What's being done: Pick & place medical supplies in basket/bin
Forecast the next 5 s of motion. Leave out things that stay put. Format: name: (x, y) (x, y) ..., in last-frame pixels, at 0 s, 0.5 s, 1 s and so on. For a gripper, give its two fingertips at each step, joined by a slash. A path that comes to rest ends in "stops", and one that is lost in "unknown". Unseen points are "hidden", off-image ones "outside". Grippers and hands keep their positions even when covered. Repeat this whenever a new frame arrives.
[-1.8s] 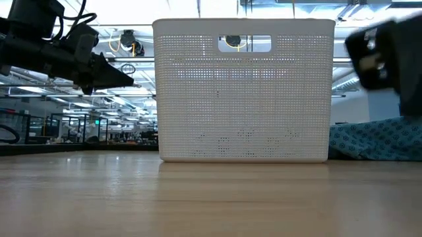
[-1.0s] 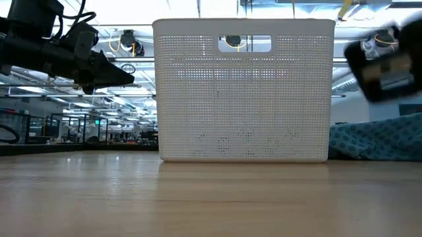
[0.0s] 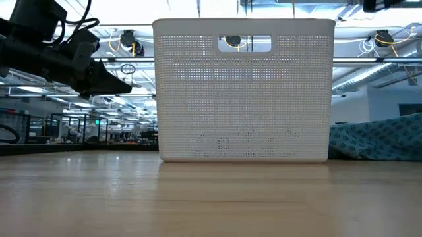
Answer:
light grey soft medical item: hidden (400, 2) (371, 4) (353, 5) hidden hidden hidden (226, 92) (226, 109) (231, 132) (233, 135)
robot's right gripper: outside outside outside outside outside (255, 17)/(255, 17) (235, 88)/(230, 86) (239, 118)/(233, 118) (243, 122)/(237, 121) (222, 91)/(217, 90) (221, 132)/(216, 131)

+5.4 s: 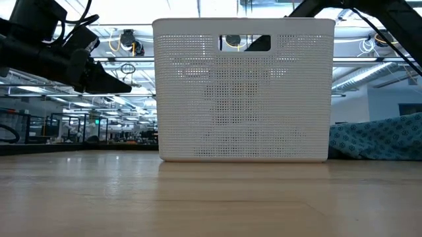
robot's left gripper: (133, 90)/(133, 89) (133, 90)/(133, 90) (132, 93)/(132, 93) (133, 90)/(133, 90) (136, 77)/(136, 77) (132, 71)/(132, 70) (132, 64)/(131, 64) (130, 61)/(130, 61) (122, 38)/(122, 38) (116, 29)/(116, 29) (110, 4)/(110, 4)
robot's right gripper: (222, 132)/(216, 130) (223, 105)/(218, 103) (262, 20)/(261, 20) (309, 15)/(309, 15) (320, 32)/(320, 32) (329, 41)/(329, 41) (341, 42)/(341, 42) (340, 47)/(340, 47) (340, 39)/(340, 39) (343, 36)/(343, 36) (343, 32)/(343, 32)

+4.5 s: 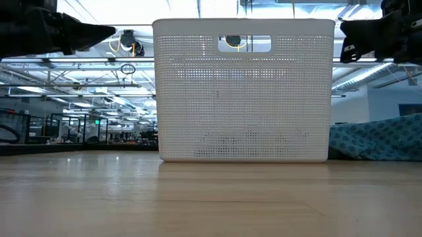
robot's left gripper: (116, 29)/(116, 29) (110, 4)/(110, 4) outside (102, 50)/(102, 50) (107, 62)/(105, 61) stops

